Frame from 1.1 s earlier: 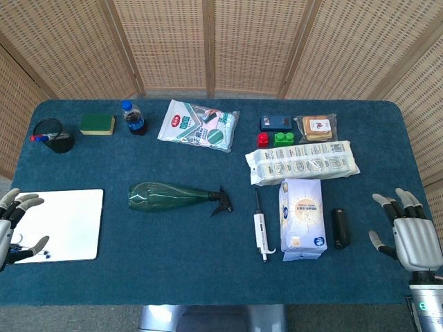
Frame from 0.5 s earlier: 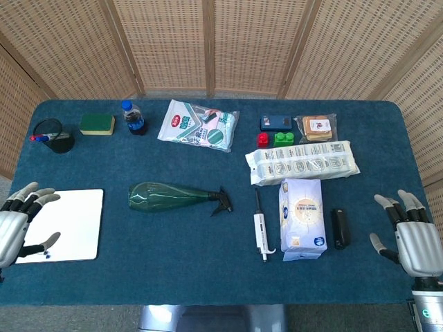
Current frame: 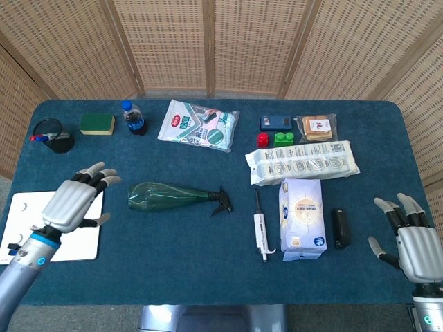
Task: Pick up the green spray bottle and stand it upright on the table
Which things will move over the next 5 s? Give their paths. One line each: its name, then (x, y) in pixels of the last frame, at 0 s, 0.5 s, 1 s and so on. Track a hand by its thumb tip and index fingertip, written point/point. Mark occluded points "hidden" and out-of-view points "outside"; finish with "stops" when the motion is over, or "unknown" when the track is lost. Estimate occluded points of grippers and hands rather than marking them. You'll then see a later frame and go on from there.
green spray bottle: (174, 197) (174, 197) (174, 197) (174, 197) (174, 201) (171, 202) (172, 192) (154, 187) (149, 196) (146, 204) (140, 218)
left robot hand: (109, 215)/(120, 180) (158, 210)/(171, 177) (197, 209)/(210, 178) (204, 210)/(216, 181) (203, 205)/(210, 189) (201, 198)/(203, 180) (192, 179)/(188, 163) (162, 172)/(157, 154) (144, 188)/(141, 168) (141, 201)/(138, 182) (139, 215)/(135, 196)
right robot hand: (370, 239)/(375, 200) (380, 240)/(387, 201) (391, 241)/(401, 203) (399, 243)/(411, 203) (404, 241)/(417, 202) (400, 239)/(414, 200) (394, 238)/(407, 198) (390, 238)/(404, 198) (386, 237)/(397, 196) (380, 234)/(390, 193) (377, 234)/(388, 193)

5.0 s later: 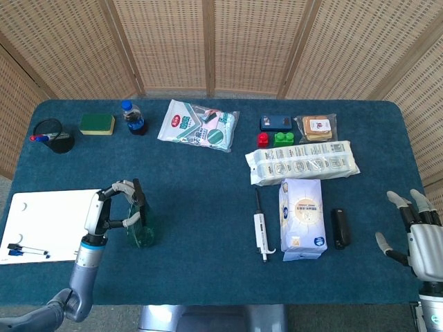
green spray bottle: (140, 218) (137, 224) (134, 227) (131, 228) (128, 230) stops
left robot hand: (139, 214)/(135, 196) (132, 225)/(129, 203) (126, 230)/(125, 205) (122, 228)/(121, 203) (117, 232)/(117, 202) (110, 235)/(113, 199) (97, 240)/(102, 197) (85, 237)/(88, 198) (64, 240)/(61, 203) (45, 246)/(37, 217) (35, 248)/(26, 220)
right robot hand: (377, 234)/(388, 193) (375, 234)/(386, 193) (374, 234)/(385, 193) (374, 234)/(384, 193) (374, 234)/(384, 193) (373, 234)/(384, 193) (372, 234)/(382, 193) (370, 234)/(379, 194) (368, 234)/(374, 193) (371, 236)/(374, 195) (377, 237)/(380, 196)

